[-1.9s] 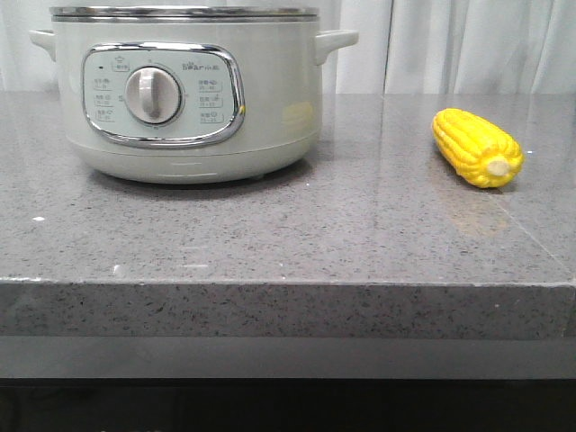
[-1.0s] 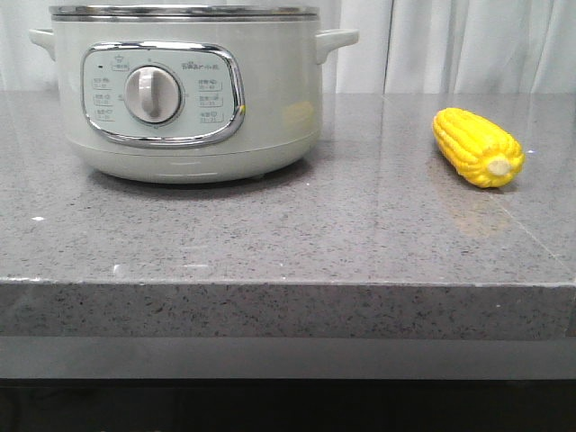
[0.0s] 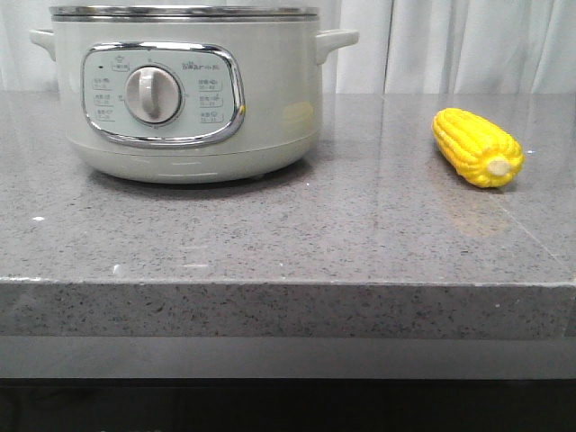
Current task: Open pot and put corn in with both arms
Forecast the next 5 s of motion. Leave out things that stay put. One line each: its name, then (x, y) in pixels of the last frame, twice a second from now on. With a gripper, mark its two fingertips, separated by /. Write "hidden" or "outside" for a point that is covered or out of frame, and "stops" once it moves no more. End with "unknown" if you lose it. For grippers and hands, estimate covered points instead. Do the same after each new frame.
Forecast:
robot's right gripper: outside outside outside outside outside outside outside outside outside outside (466, 58)/(528, 62)

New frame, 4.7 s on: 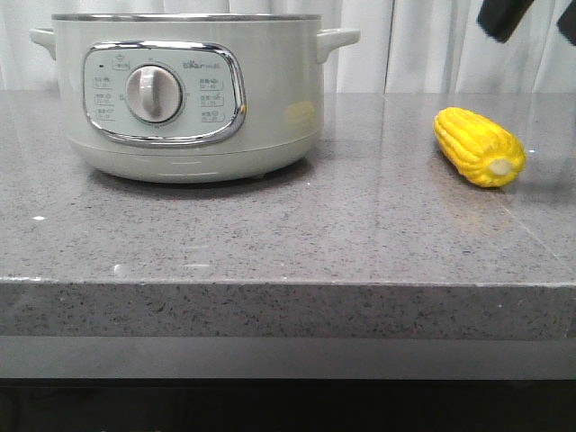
yellow corn cob: (477, 148) (479, 129) (482, 111) (484, 93) hidden hidden hidden hidden hidden hidden hidden
robot's right gripper: (502, 18)/(568, 26) (448, 95)/(507, 99) (448, 142)/(499, 144) (455, 96)/(496, 97) outside outside outside outside outside outside outside

